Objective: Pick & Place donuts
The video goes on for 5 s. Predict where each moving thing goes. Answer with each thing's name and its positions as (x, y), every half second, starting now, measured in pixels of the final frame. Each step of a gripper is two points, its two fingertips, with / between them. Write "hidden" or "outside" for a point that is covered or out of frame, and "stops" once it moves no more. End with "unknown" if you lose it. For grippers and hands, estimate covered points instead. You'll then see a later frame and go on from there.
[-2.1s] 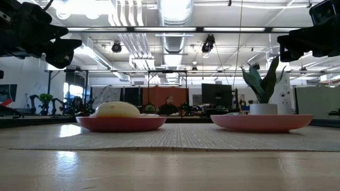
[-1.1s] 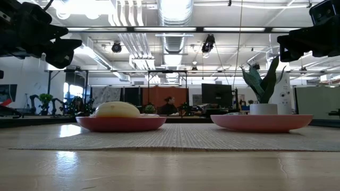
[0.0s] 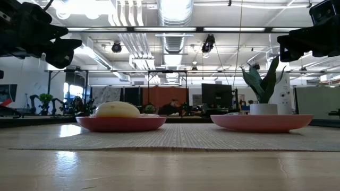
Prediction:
robot's right gripper: (288, 36)/(279, 40) (288, 36)/(279, 40) (288, 36)/(279, 40) (288, 36)/(279, 40) (288, 36)/(279, 40) (288, 36)/(279, 40) (288, 36)/(279, 40) (289, 35)/(280, 39) (294, 31)/(284, 36) stops

